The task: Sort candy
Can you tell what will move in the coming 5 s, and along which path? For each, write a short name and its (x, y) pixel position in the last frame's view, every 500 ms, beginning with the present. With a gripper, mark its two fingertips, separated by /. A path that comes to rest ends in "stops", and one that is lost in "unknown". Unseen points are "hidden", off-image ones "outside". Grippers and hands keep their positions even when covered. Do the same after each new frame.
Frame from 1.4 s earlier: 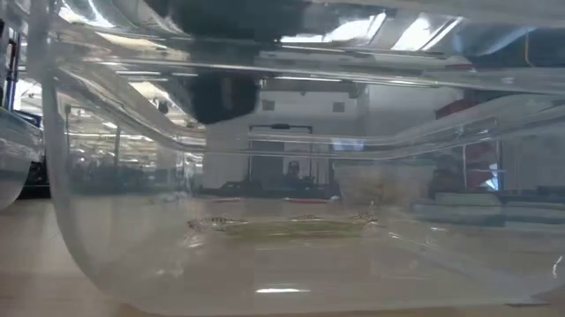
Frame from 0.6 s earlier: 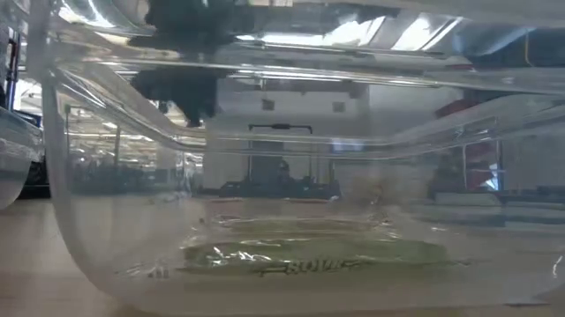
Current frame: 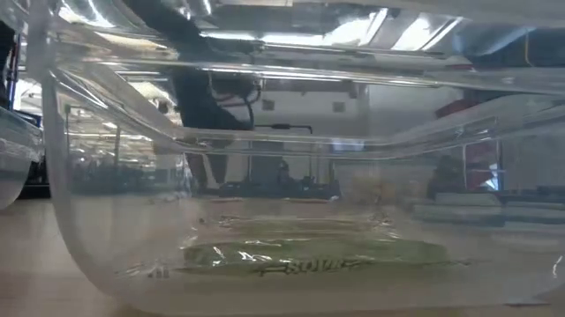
red wrapped candy: (224, 200) hidden hidden hidden (296, 223) (296, 223) (296, 223) (296, 223) (296, 223) (296, 223) (302, 224)
red wrapped candy: hidden hidden hidden hidden hidden hidden hidden hidden hidden (269, 19) (305, 233)
left gripper: (202, 188)/(220, 184) (191, 128)/(205, 126) (181, 67)/(190, 69) (175, 69)/(182, 70) (173, 114)/(179, 112) (124, 211)/(152, 210) (122, 231)/(148, 227) (144, 189)/(149, 189) (161, 16)/(168, 18) (194, 26)/(199, 33) (225, 57)/(212, 92)

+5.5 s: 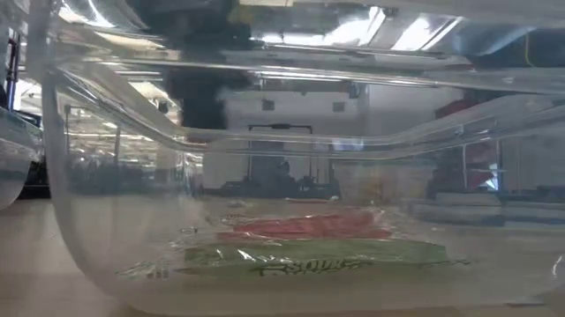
red wrapped candy: hidden hidden hidden hidden hidden hidden hidden hidden (284, 27) (274, 41) (282, 217)
left gripper: (199, 145)/(218, 143) (201, 168)/(216, 166) (204, 190)/(213, 189) (207, 207)/(212, 207) (212, 200)/(218, 200) (218, 194)/(225, 194) (224, 175)/(230, 175) (230, 103)/(235, 106) (237, 32)/(240, 37) (237, 39)/(237, 46) (234, 40)/(225, 75)

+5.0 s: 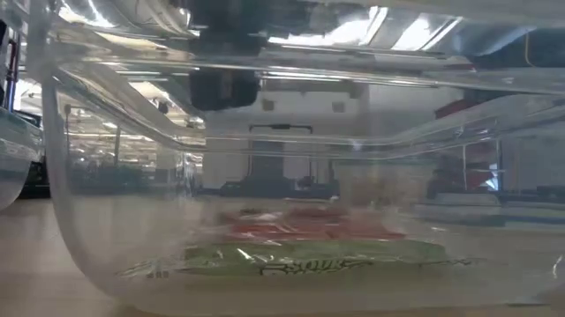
blue wrapped candy: hidden hidden hidden hidden hidden hidden hidden (296, 19) (287, 14) (287, 88) (297, 216)
left gripper: (234, 40)/(225, 75) (187, 127)/(208, 124) (191, 162)/(213, 154) (197, 183)/(205, 183) (210, 161)/(217, 161) (232, 113)/(239, 113) (254, 65)/(261, 66) (255, 39)/(261, 41) (242, 25)/(248, 26) (238, 29)/(253, 30) (240, 48)/(269, 48)

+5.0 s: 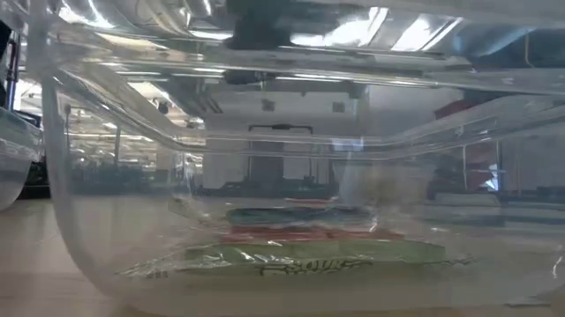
red wrapped candy: (307, 201) (307, 201) (307, 201) hidden hidden hidden (256, 213) (272, 228) stops
left gripper: (240, 48)/(269, 48) (264, 169)/(282, 169) (268, 193)/(281, 193) (265, 177)/(274, 177) (258, 137)/(264, 137) (228, 35)/(241, 37) (198, 50)/(230, 52) (267, 113)/(286, 112) (267, 129)/(288, 120) (242, 130)/(262, 129) (237, 130)/(256, 130)

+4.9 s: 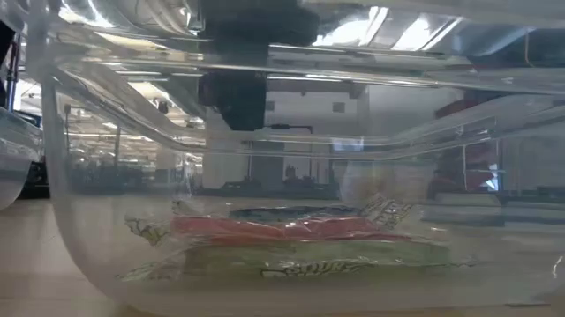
clear plastic container: (318, 158) (318, 158) (318, 158) (306, 163) (282, 172) (267, 175) (261, 175) stops
green wrapped candy: (313, 259) (313, 259) (313, 259) (303, 245) (285, 218) (272, 210) (266, 210) stops
blue wrapped candy: (297, 216) (297, 216) (297, 216) (291, 211) (281, 202) (270, 199) (264, 200) stops
red wrapped candy: (272, 228) (272, 228) (272, 228) (271, 221) (269, 208) (261, 203) (255, 203) stops
clear lid with teal rim: (499, 214) (499, 214) (499, 214) (499, 214) (499, 214) (499, 214) (499, 214) (499, 214) (498, 214) (490, 213) (475, 205)
left gripper: (237, 130)/(257, 129) (237, 130)/(251, 130) (236, 152)/(249, 144) (231, 175)/(241, 161) (224, 177)/(230, 167) (213, 163)/(219, 157) (200, 117)/(212, 112) (183, 76)/(205, 68) (169, 68)/(193, 59) (169, 70)/(189, 60) (176, 67)/(195, 59)

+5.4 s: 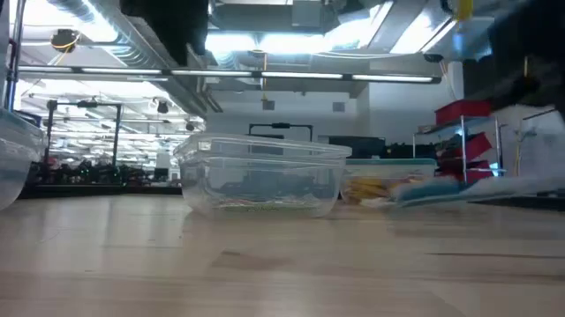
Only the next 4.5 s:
clear lid with teal rim: (481, 190) (465, 82) (445, 17) (421, 15) (402, 13) hidden hidden hidden hidden (243, 9)
right gripper: (561, 187)/(560, 174) outside outside outside outside outside outside outside outside (313, 11)/(311, 2)

